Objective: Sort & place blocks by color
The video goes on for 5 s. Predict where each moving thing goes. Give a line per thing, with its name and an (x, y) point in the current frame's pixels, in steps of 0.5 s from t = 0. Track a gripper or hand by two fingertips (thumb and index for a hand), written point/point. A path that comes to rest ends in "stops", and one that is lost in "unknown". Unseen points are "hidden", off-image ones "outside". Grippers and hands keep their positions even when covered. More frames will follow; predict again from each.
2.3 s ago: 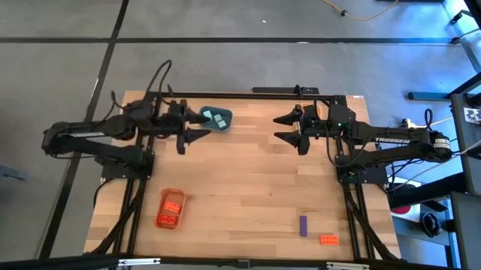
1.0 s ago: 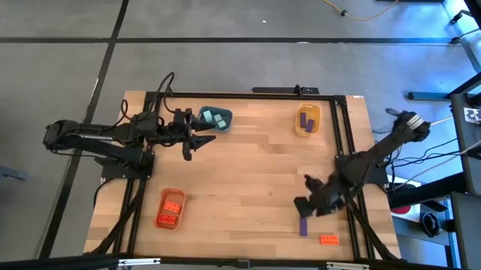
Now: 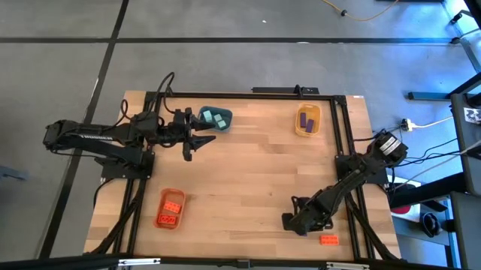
purple block: (303, 226) hidden hidden (251, 149) (250, 144) hidden hidden hidden hidden (305, 121) (305, 121)
human hand: outside outside outside outside (68, 24)/(74, 27) outside outside outside (3, 38)/(2, 45) outside outside
robot's right gripper: (296, 231)/(308, 231) (302, 230)/(307, 230) (278, 198)/(281, 195) (249, 153)/(249, 149) (249, 151)/(248, 146) (282, 107)/(286, 104) (308, 122)/(313, 121) (306, 126)/(312, 126) (299, 118)/(308, 116) (287, 119)/(291, 114) (288, 135)/(287, 127)

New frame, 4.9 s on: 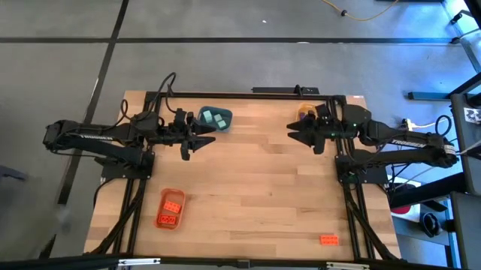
orange toy brick: (329, 240) (329, 240) (329, 240) (329, 240) hidden hidden hidden hidden (225, 156) (222, 148) (232, 141)
robot's left gripper: (216, 130)/(216, 138) (216, 130)/(216, 138) (216, 130)/(216, 138) (216, 130)/(216, 138) (216, 130)/(216, 139) (216, 130)/(216, 139) (216, 131)/(216, 139) (216, 132)/(215, 141) (216, 134)/(215, 144) (216, 135)/(215, 145) (229, 143)/(229, 154)
robot's right gripper: (288, 134)/(287, 127) (285, 136)/(282, 130) (314, 216)/(313, 207) (331, 247)/(331, 233) (326, 247)/(326, 233) (326, 247)/(326, 234) (326, 242)/(326, 234) (274, 206)/(274, 199) (224, 160)/(224, 154) (221, 150)/(221, 143) (230, 144)/(230, 137)

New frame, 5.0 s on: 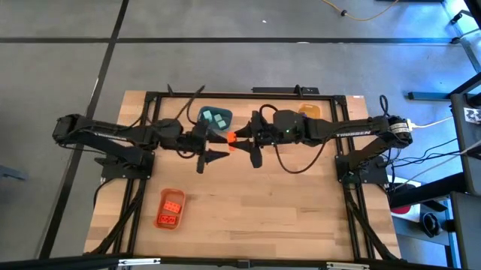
orange toy brick: (232, 141) (235, 139) (238, 138) (236, 138) (234, 137) (232, 136) (227, 133) (222, 129) (207, 129) stops
human hand: outside outside outside outside outside (37, 122)/(47, 126) (25, 64)/(34, 68) (14, 7)/(20, 10) outside outside outside
robot's left gripper: (229, 143)/(229, 154) (234, 135)/(236, 146) (231, 130)/(233, 141) (238, 133)/(239, 144) (241, 136)/(241, 147) (241, 138)/(241, 148) (241, 140)/(240, 147) (231, 134)/(230, 140) (215, 135)/(215, 141) stops
robot's right gripper: (230, 144)/(230, 137) (231, 143)/(232, 136) (236, 141)/(237, 133) (236, 139)/(236, 132) (234, 139)/(234, 131) (231, 141)/(231, 133) (231, 143)/(231, 132) (252, 137)/(252, 122) (273, 142)/(273, 129) stops

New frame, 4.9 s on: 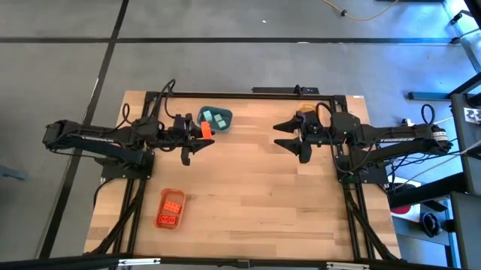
orange toy brick: (206, 130) (206, 133) (198, 162) (177, 198) stops
robot's left gripper: (215, 134)/(215, 140) (215, 136)/(215, 142) (200, 167)/(200, 172) (170, 209)/(169, 215) (172, 198)/(171, 205) (170, 194)/(169, 205) (180, 195)/(177, 206) (195, 120)/(197, 132) (197, 128)/(197, 130) (198, 122)/(198, 122) (197, 119)/(197, 119)

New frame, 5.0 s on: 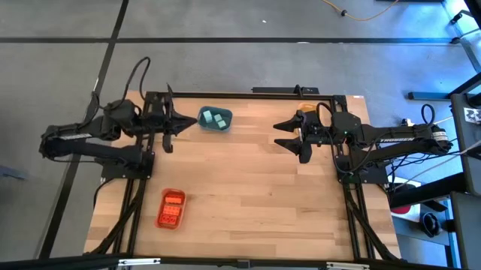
robot's left gripper: (197, 119)/(197, 119) (191, 124)/(191, 124) (187, 129)/(187, 129) (184, 133)/(184, 133) (190, 146)/(190, 146) stops
robot's right gripper: (275, 140)/(274, 127) (275, 140)/(274, 127) (275, 141)/(274, 127) (274, 141)/(274, 127) (274, 141)/(274, 127) (276, 135)/(277, 126) (293, 132)/(293, 132) (307, 139)/(307, 139) (312, 138)/(312, 138) (306, 141)/(306, 141) (301, 149)/(301, 149)

